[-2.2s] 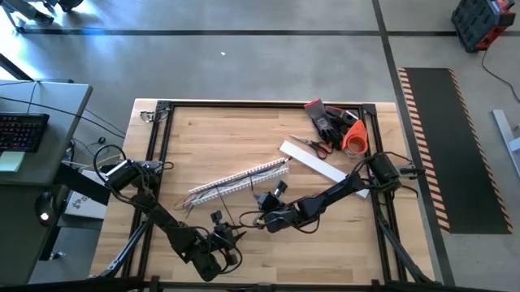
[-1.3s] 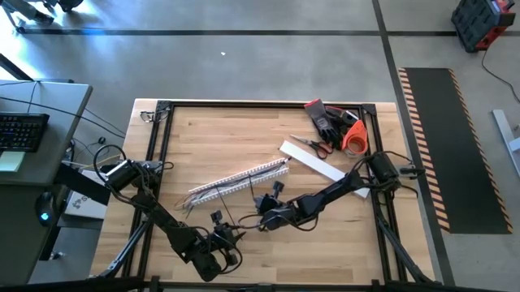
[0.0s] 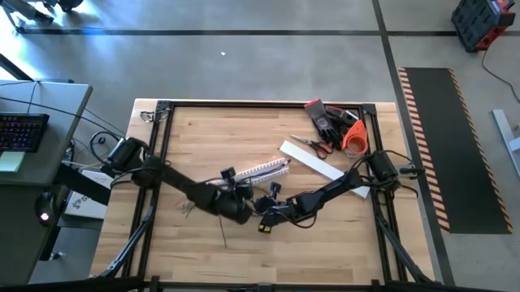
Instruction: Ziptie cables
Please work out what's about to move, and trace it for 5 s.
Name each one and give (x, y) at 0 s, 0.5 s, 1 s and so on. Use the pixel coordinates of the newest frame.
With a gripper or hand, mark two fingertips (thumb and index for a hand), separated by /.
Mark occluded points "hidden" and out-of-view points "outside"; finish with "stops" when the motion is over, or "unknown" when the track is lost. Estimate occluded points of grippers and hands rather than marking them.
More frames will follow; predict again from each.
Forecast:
white slotted cable duct: (240, 182) (240, 183) (240, 183) (240, 183) (239, 185) (236, 186) (236, 188) (236, 193) stops
black zip tie: (221, 218) (221, 218) (218, 220) (219, 220) (215, 219) (209, 220) (208, 223) (206, 228) stops
black zip tie: (255, 199) (255, 199) (253, 202) (253, 202) (252, 203) (249, 204) stops
robot's left gripper: (250, 184)/(250, 184) (254, 178)/(254, 178) (254, 173)/(254, 173) (256, 180)/(256, 180) (251, 181)/(251, 181) (248, 184)/(248, 184) (249, 186)/(249, 186) (256, 194)/(256, 194) (247, 223)/(247, 223) (247, 227)/(247, 227) (248, 230)/(248, 230)
robot's right gripper: (254, 205)/(254, 205) (254, 206)/(254, 206) (254, 209)/(254, 209) (254, 209)/(254, 209) (254, 209)/(254, 209) (256, 212)/(256, 212) (262, 214)/(262, 214) (298, 195)/(299, 193) (309, 173)/(316, 160) (316, 172)/(322, 159) (317, 171)/(321, 162)

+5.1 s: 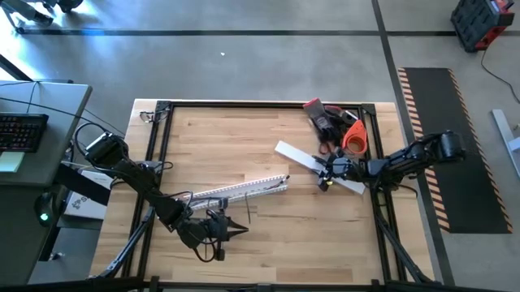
white duct cover strip: (320, 167) (316, 170) (314, 169) (314, 167) (313, 165) (312, 163) (312, 162) (309, 163) (307, 166) (287, 173) (255, 180)
robot's left gripper: (249, 231)/(249, 231) (249, 230)/(249, 230) (249, 231)/(249, 231) (249, 230)/(249, 230) (246, 232)/(246, 232) (245, 233)/(245, 233) (249, 231)/(249, 231) (255, 208)/(255, 208) (245, 188)/(245, 188) (242, 184)/(242, 184) (221, 175)/(221, 175)
robot's right gripper: (315, 172)/(318, 164) (305, 172)/(306, 168) (302, 170)/(307, 156) (301, 170)/(303, 161) (298, 169)/(301, 161) (299, 161)/(299, 161) (298, 167)/(301, 153) (296, 167)/(298, 159) (291, 170)/(294, 162) (288, 163)/(291, 154) (264, 172)/(264, 161)

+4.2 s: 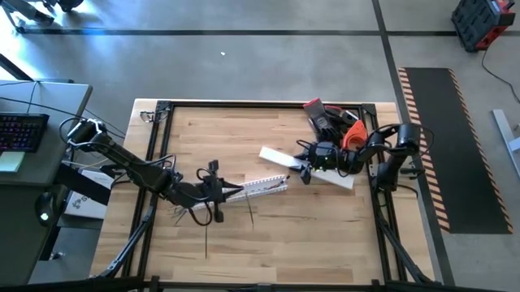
white duct cover strip: (307, 168) (274, 176) (241, 183) (233, 190) (232, 191) (233, 191) (234, 191) (237, 192) (238, 193) stops
black zip tie: (249, 209) (249, 208) (249, 207) (249, 207) (249, 208) (249, 208) (250, 207) (251, 209) (252, 214) (253, 219) (255, 223)
robot's left gripper: (243, 188)/(243, 188) (239, 180)/(239, 180) (208, 178)/(208, 178) (194, 186)/(194, 186) (195, 198)/(195, 198) (195, 201)/(195, 201) (196, 201)/(196, 201) (197, 202)/(197, 202) (199, 203)/(199, 203) (201, 199)/(201, 199) (212, 203)/(212, 203)
robot's right gripper: (290, 168)/(292, 160) (284, 162)/(286, 153) (248, 184)/(246, 172) (218, 197)/(216, 186) (216, 199)/(215, 188) (217, 200)/(216, 190) (219, 201)/(218, 191) (220, 201)/(218, 191) (223, 204)/(222, 194) stops

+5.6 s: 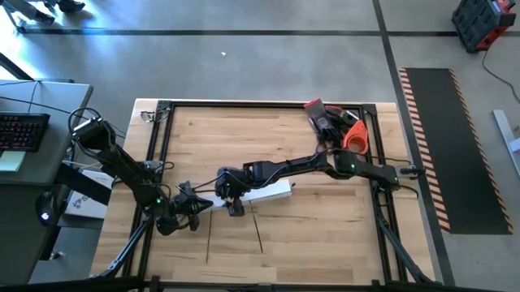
black zip tie: (209, 233) (208, 234) (207, 237) (209, 237) (212, 240) (216, 243) (218, 245) (217, 246) stops
robot's left gripper: (211, 203)/(211, 203) (211, 206)/(211, 206) (220, 198)/(220, 198) (224, 195)/(224, 195) (224, 195)/(224, 195) (231, 201)/(231, 201) (238, 207)/(238, 207) (237, 209)/(237, 209) (236, 209)/(236, 209) (237, 209)/(237, 209) (240, 207)/(240, 207)
robot's right gripper: (223, 206)/(221, 196) (231, 196)/(226, 181) (247, 210)/(241, 195) (246, 202)/(241, 188) (249, 205)/(243, 191) (248, 204)/(244, 195) (249, 207)/(244, 196) (247, 198)/(245, 194) (251, 184)/(251, 184) (267, 185)/(267, 185) (267, 182)/(267, 182)

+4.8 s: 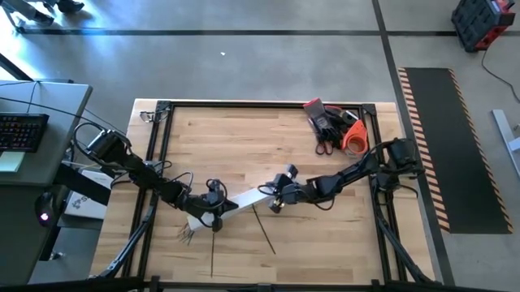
white slotted cable duct: (238, 204) (240, 202) (241, 202) (245, 202) (248, 202) (252, 201) (258, 195) (264, 188) (269, 179) (264, 167) (263, 165)
white duct cover strip: (237, 203) (240, 200) (240, 200) (244, 200) (247, 200) (251, 199) (257, 193) (263, 186) (269, 176) (264, 164) (263, 162)
bundle of thin cables: (234, 207) (236, 204) (237, 204) (241, 205) (245, 205) (249, 204) (254, 196) (260, 189) (264, 178) (262, 166) (261, 165)
black zip tie: (213, 246) (214, 244) (214, 244) (221, 246) (228, 247) (233, 245) (227, 229) (221, 213) (217, 198) (221, 188) (222, 187)
black zip tie: (263, 228) (264, 227) (264, 227) (268, 224) (272, 221) (275, 218) (271, 216) (268, 213) (266, 207) (270, 194) (271, 192)
robot's left gripper: (238, 207)/(238, 207) (249, 203)/(249, 203) (269, 190)/(269, 190) (272, 192)/(272, 192) (262, 189)/(262, 189) (221, 230)/(221, 230) (221, 209)/(221, 209) (224, 176)/(224, 176) (232, 180)/(232, 180) (235, 165)/(235, 165) (219, 142)/(219, 142)
robot's right gripper: (268, 185)/(268, 185) (275, 172)/(275, 172) (282, 176)/(282, 176) (287, 179)/(287, 179) (285, 182)/(285, 182) (289, 173)/(289, 173) (298, 179)/(298, 179) (308, 184)/(308, 184) (298, 183)/(298, 183) (301, 160)/(301, 160) (321, 146)/(321, 146)

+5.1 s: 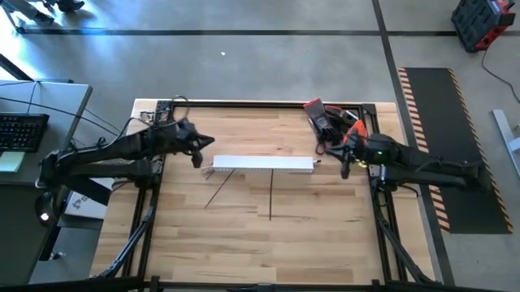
human hand: outside outside outside outside outside outside outside outside outside (34, 246)/(21, 225) (50, 216)/(36, 196)
robot's left gripper: (215, 140)/(215, 140) (207, 145)/(207, 145) (206, 147)/(206, 147) (203, 143)/(203, 143) (203, 142)/(203, 142) (204, 149)/(204, 149) (204, 152)/(204, 152) (205, 155)/(205, 155) (205, 166)/(205, 166) stops
robot's right gripper: (324, 149)/(324, 149) (326, 159)/(326, 159) (328, 163)/(328, 163) (329, 161)/(329, 161) (328, 160)/(328, 160) (330, 178)/(330, 178) (331, 186)/(331, 186) stops

